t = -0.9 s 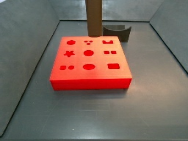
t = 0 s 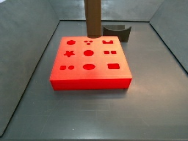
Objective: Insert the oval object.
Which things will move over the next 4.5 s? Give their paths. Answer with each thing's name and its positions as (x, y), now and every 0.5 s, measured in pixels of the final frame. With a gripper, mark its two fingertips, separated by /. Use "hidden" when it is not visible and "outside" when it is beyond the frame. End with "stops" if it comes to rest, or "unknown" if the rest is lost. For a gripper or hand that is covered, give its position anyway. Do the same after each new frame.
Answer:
brown oval peg: (93, 6) (95, 8) (100, 11) (108, 16) (103, 31) (97, 37) (94, 40) (91, 42) (89, 47) (88, 54)
gripper: outside outside outside outside (113, 12)/(96, 11) (104, 20)/(88, 18) (102, 22)/(85, 21) (99, 25)/(83, 24) (99, 32)/(84, 30) (97, 38)/(83, 37)

